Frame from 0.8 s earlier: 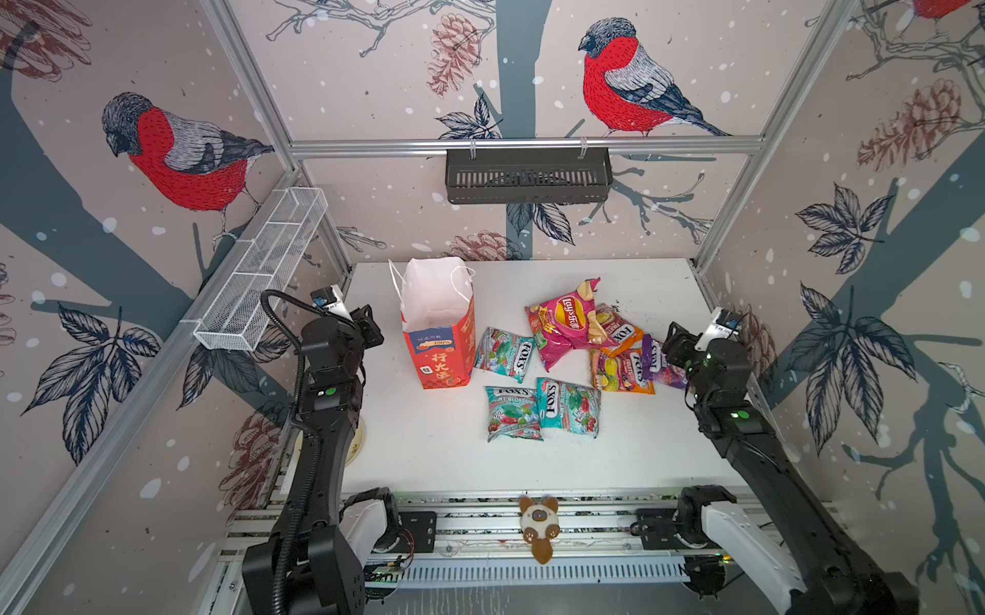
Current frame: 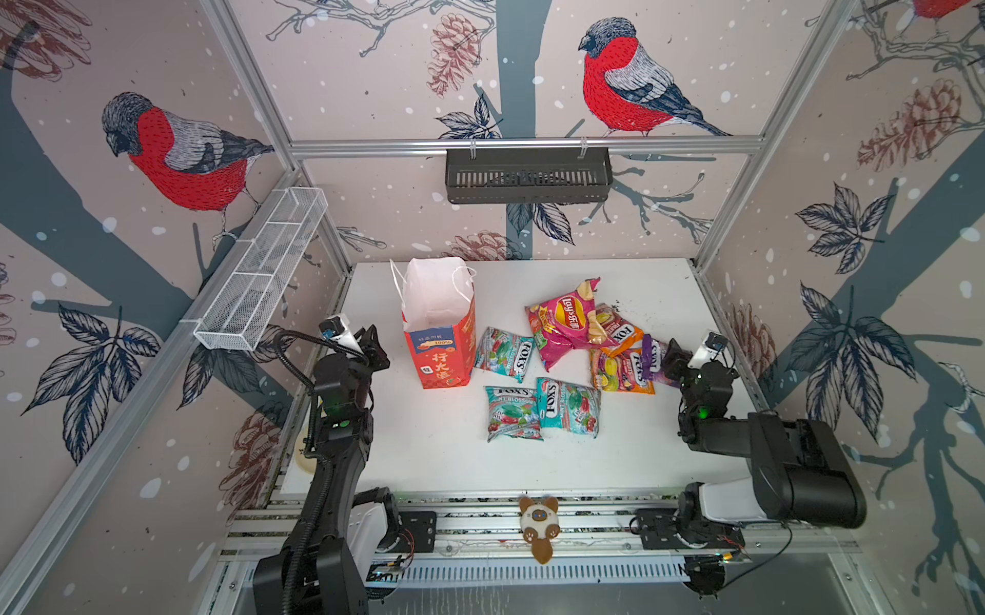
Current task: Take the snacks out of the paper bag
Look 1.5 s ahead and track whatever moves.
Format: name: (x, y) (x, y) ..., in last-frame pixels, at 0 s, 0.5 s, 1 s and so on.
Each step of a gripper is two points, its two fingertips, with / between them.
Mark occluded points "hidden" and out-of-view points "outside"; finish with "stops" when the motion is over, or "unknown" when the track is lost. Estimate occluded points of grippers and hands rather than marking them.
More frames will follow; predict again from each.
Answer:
left gripper: (371, 326)/(374, 331) (380, 337)/(384, 345) (402, 349)/(406, 354) (420, 346)/(423, 352)

